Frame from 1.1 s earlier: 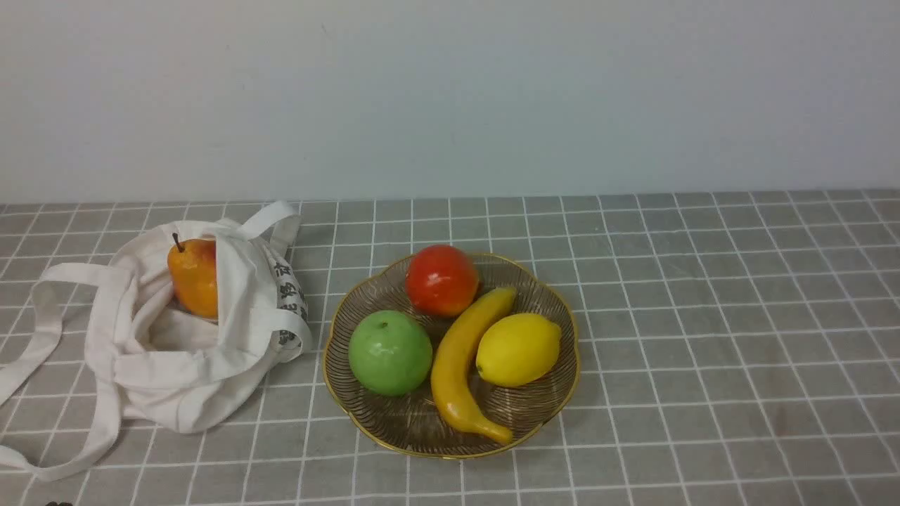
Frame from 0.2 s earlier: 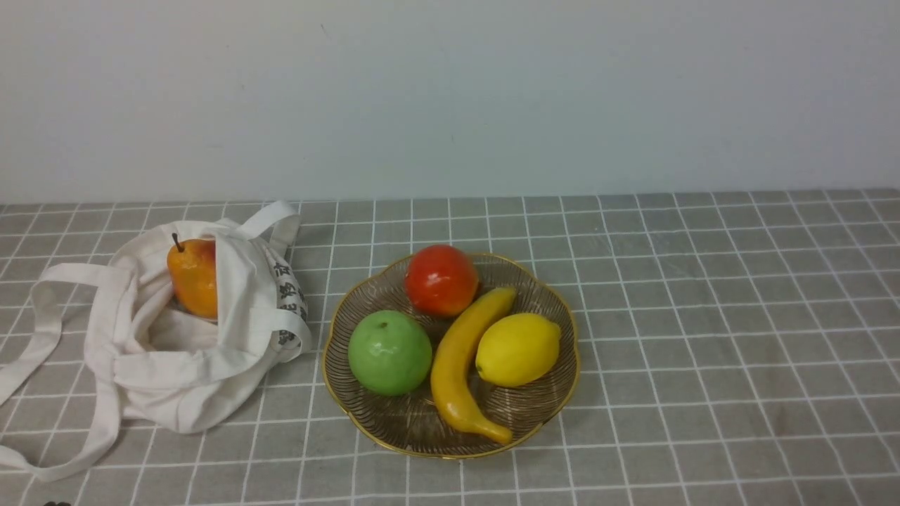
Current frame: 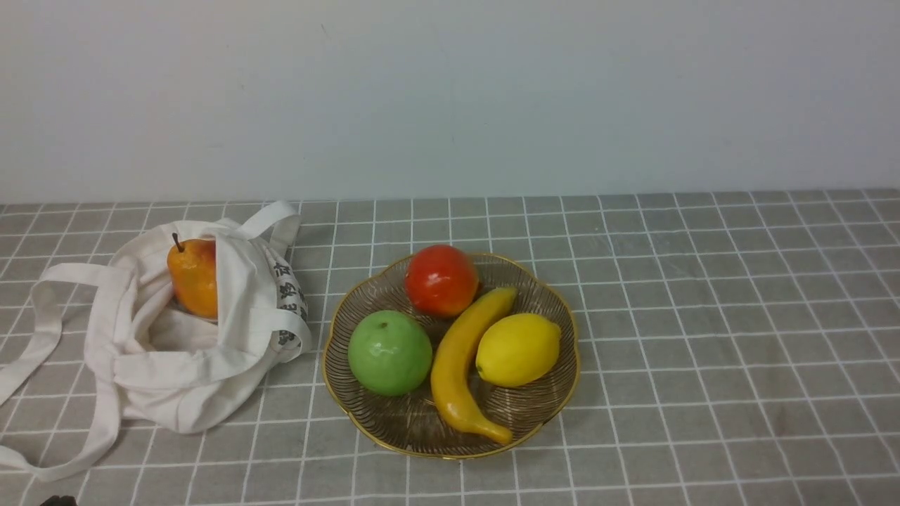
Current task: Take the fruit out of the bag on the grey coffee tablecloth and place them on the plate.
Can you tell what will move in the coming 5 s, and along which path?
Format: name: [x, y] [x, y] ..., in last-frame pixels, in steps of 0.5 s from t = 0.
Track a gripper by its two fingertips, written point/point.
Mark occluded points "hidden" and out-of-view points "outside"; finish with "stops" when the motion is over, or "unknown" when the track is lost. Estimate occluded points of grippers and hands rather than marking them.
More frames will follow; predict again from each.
orange-red pear: [200, 277] [200, 277] [200, 277] [200, 277] [200, 277] [200, 277] [200, 278] [200, 275] [241, 280] [321, 297] [390, 333]
robot's left gripper: outside outside [150, 332]/[150, 332] [130, 289]/[130, 289] [128, 230]/[171, 225] [146, 265]/[201, 253] [174, 260]/[227, 256] [182, 260]/[224, 256] [165, 244]/[210, 244] [180, 216]/[230, 218] [376, 318]/[418, 334]

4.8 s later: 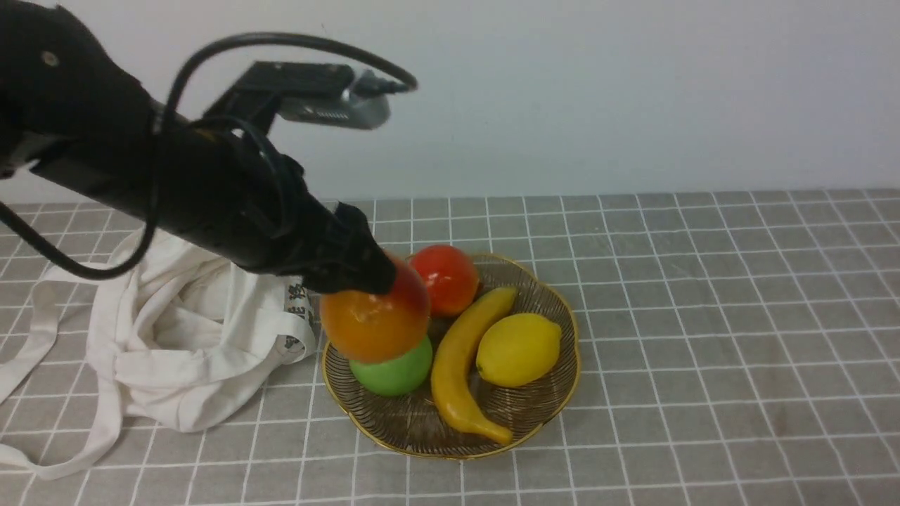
orange-red pear: [374, 308] [422, 384] [413, 387] stops
green apple: [390, 353] [390, 353] [388, 337] [387, 327] stops
robot's left gripper: [344, 271]/[388, 284] [402, 346]/[443, 362] [395, 342]/[446, 363] [380, 280]/[407, 290] [93, 161]/[93, 161] outside outside [54, 473]/[54, 473] outside stops

